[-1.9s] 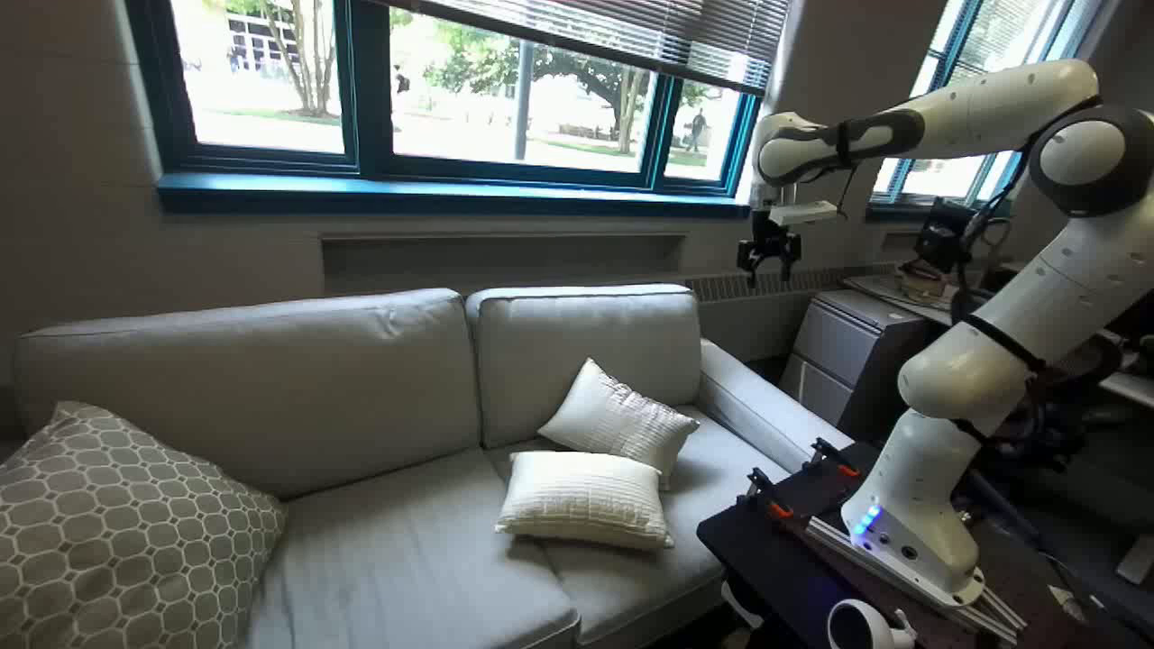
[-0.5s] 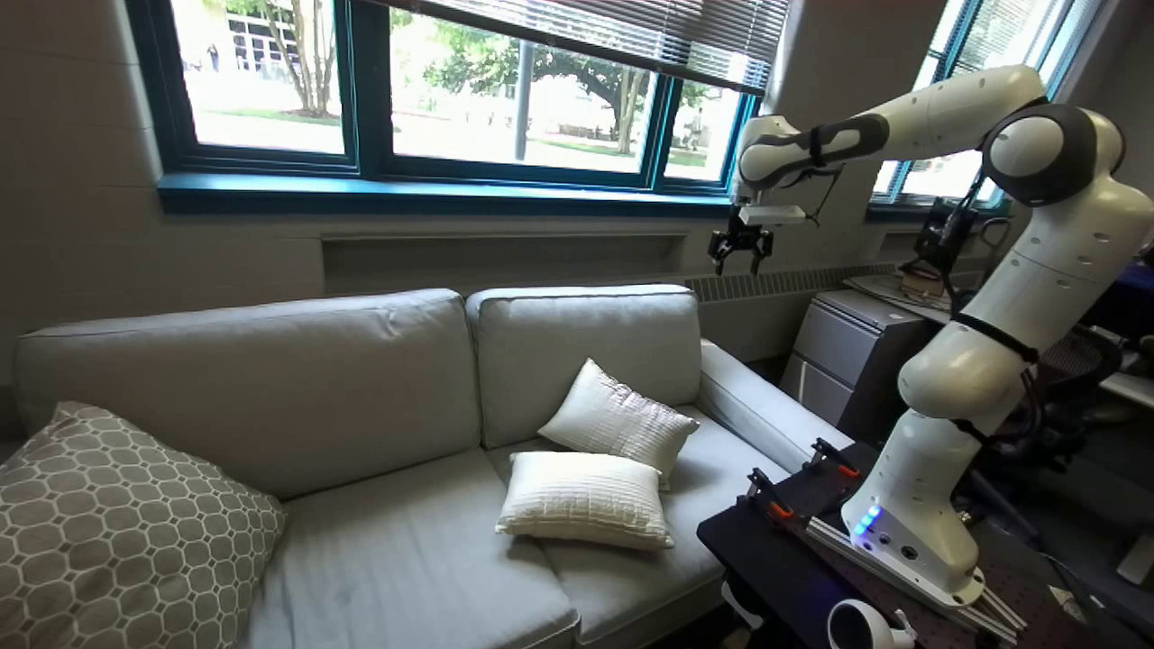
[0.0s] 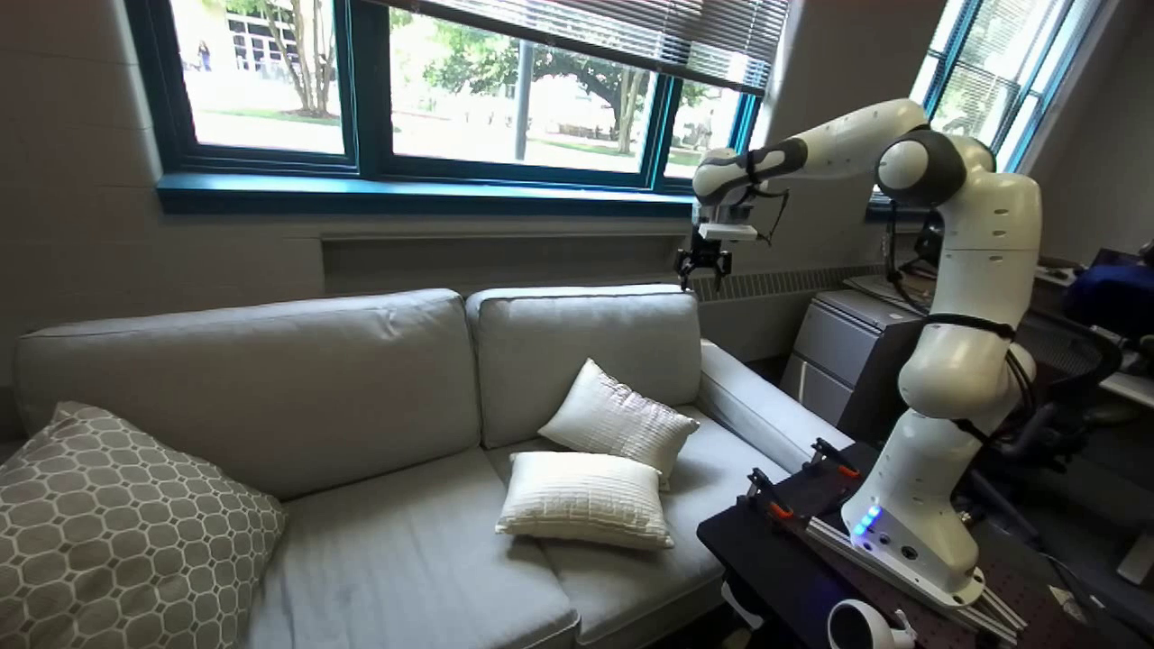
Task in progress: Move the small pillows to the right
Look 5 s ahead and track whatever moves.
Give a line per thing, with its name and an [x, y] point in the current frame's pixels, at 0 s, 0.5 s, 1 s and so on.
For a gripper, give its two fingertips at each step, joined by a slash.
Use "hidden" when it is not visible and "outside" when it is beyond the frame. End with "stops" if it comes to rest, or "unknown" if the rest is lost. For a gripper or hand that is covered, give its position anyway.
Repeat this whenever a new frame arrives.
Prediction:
gripper: [716, 289]/[686, 289] [712, 297]/[682, 298] [715, 306]/[685, 311] [684, 346]/[658, 350] [675, 362]/[653, 366] [674, 363]/[653, 367] [665, 379]/[650, 385] [656, 392]/[647, 394] [650, 403]/[639, 401] [649, 405]/[630, 404] [654, 395]/[631, 396]

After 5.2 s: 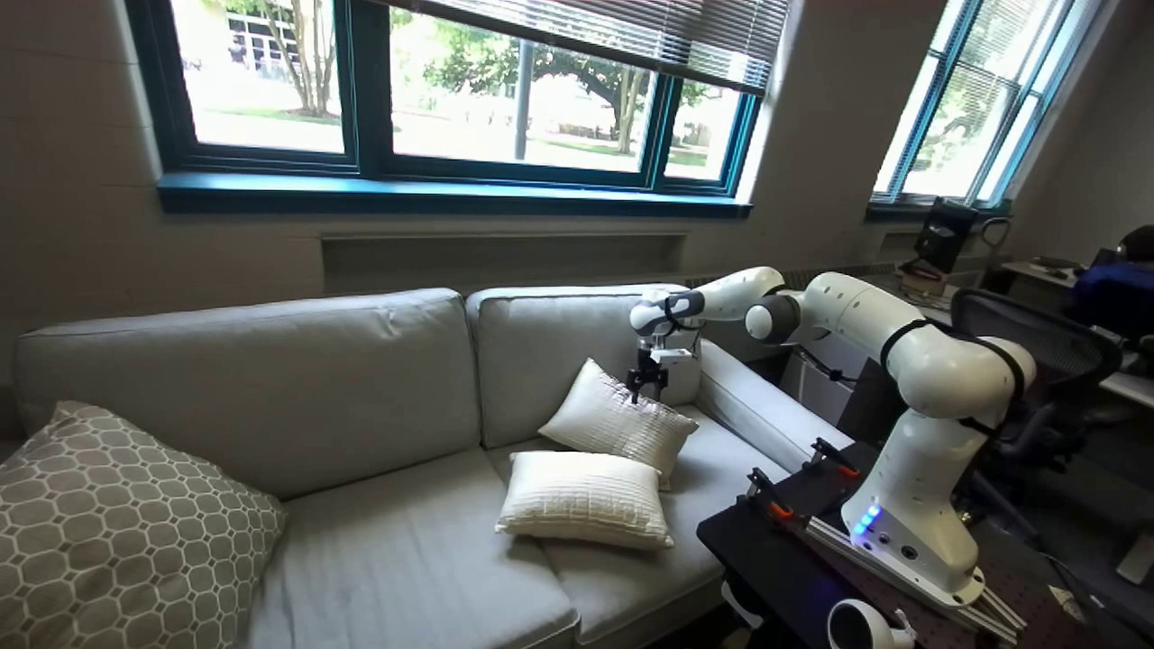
gripper: [656, 399]/[636, 402] [666, 408]/[653, 414] [677, 408]/[660, 414] [677, 408]/[660, 414] [677, 410]/[662, 416] [672, 417]/[660, 422] [668, 427]/[662, 428] [660, 427]/[659, 427] [649, 416]/[648, 416] [643, 396]/[642, 395] [660, 399]/[658, 398]

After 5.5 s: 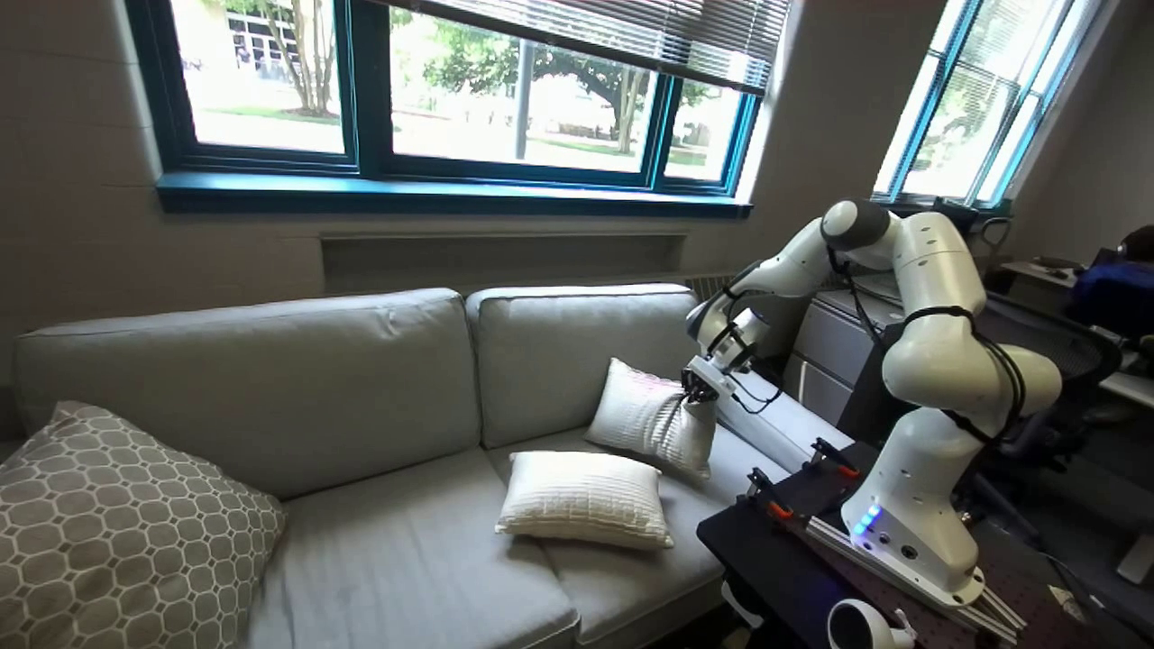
small white pillow: [653, 416] [680, 426] [680, 449] stops
gripper: [683, 403]/[682, 401] [710, 364]/[709, 362] [752, 344]/[751, 342] [755, 350]/[749, 341] [749, 354]/[737, 336] [702, 337]/[685, 313] [666, 369]/[644, 348] [672, 375]/[650, 355] [655, 399]/[629, 383] [638, 421]/[610, 413] [645, 440]/[616, 437]

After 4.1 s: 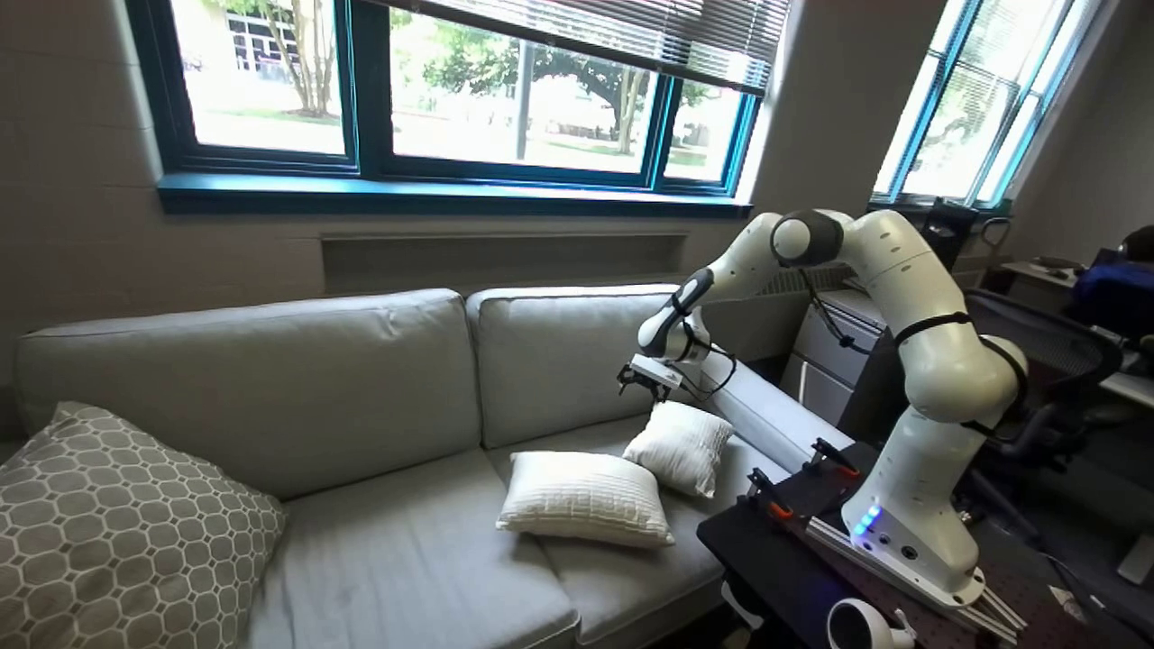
small white pillow: [678, 449] [681, 450] [683, 451] [686, 451] [689, 452] [685, 448] [667, 430] [661, 410] [674, 395] [718, 401] [770, 404]
gripper: [647, 406]/[621, 392] [636, 428]/[608, 421] [651, 441]/[622, 439] [666, 441]/[637, 442] [668, 445]/[645, 446] [658, 444]/[652, 444] [632, 402]/[631, 401] [636, 366]/[635, 364] [664, 354]/[663, 353] [714, 347]/[714, 345] [781, 342]/[782, 340]

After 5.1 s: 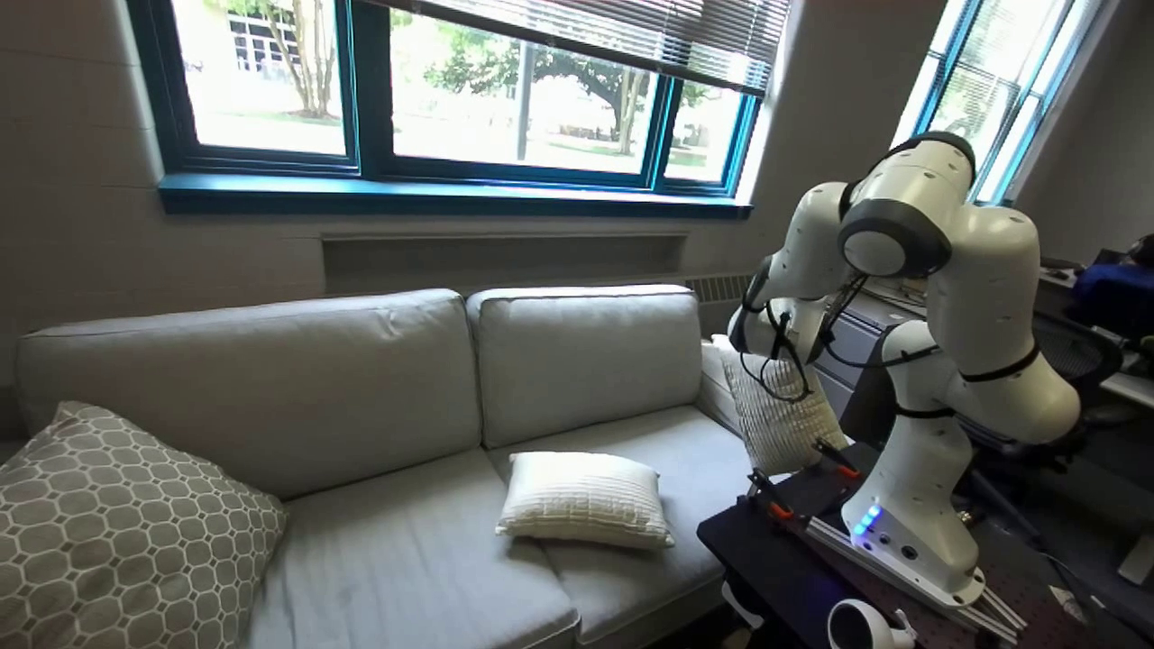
small white pillow: [777, 404] [775, 399] [773, 395] [770, 393] [759, 400] [749, 408] stops
gripper: [788, 339]/[789, 337] [836, 314]/[837, 312] [804, 313]/[804, 312] [764, 340]/[763, 338] [752, 359]/[751, 358] [742, 360]/[741, 359] [736, 377]/[736, 377] [753, 378]/[753, 378] [730, 367]/[729, 367] [729, 347]/[729, 346] [737, 355]/[737, 354]

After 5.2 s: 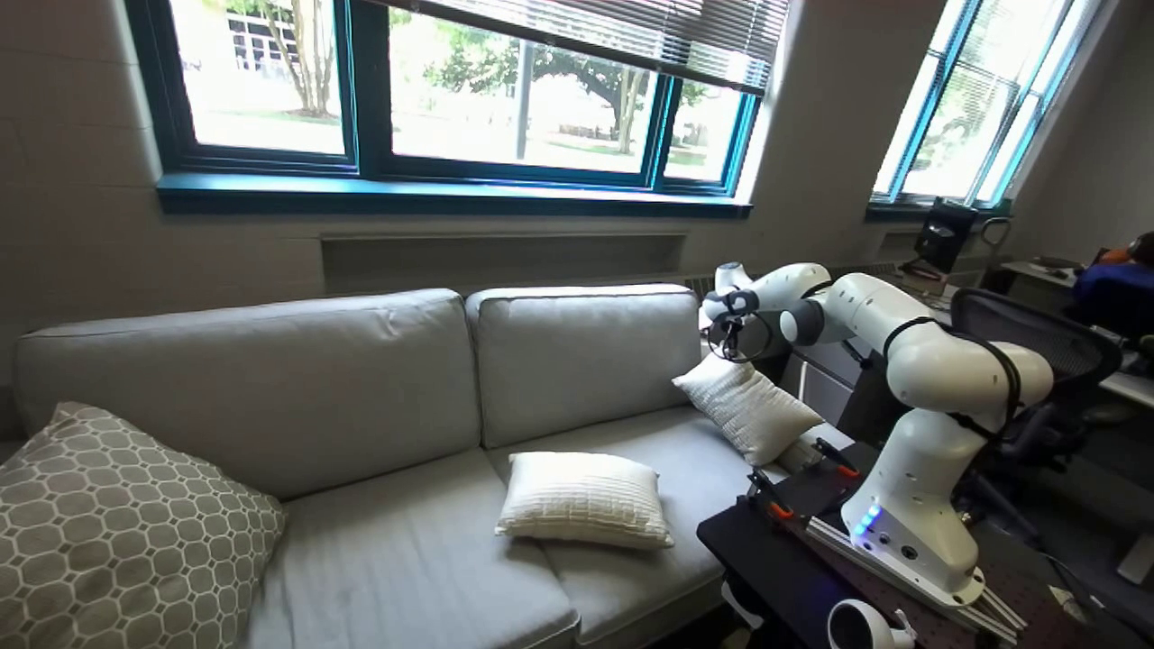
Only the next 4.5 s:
gripper: [734, 357]/[734, 356] [730, 360]/[729, 353] [730, 362]/[729, 347] [725, 351]/[726, 334] [716, 342]/[720, 323] [665, 333]/[668, 311] [614, 350]/[614, 326] [617, 352]/[617, 329] [616, 370]/[616, 350] [605, 386]/[602, 371]

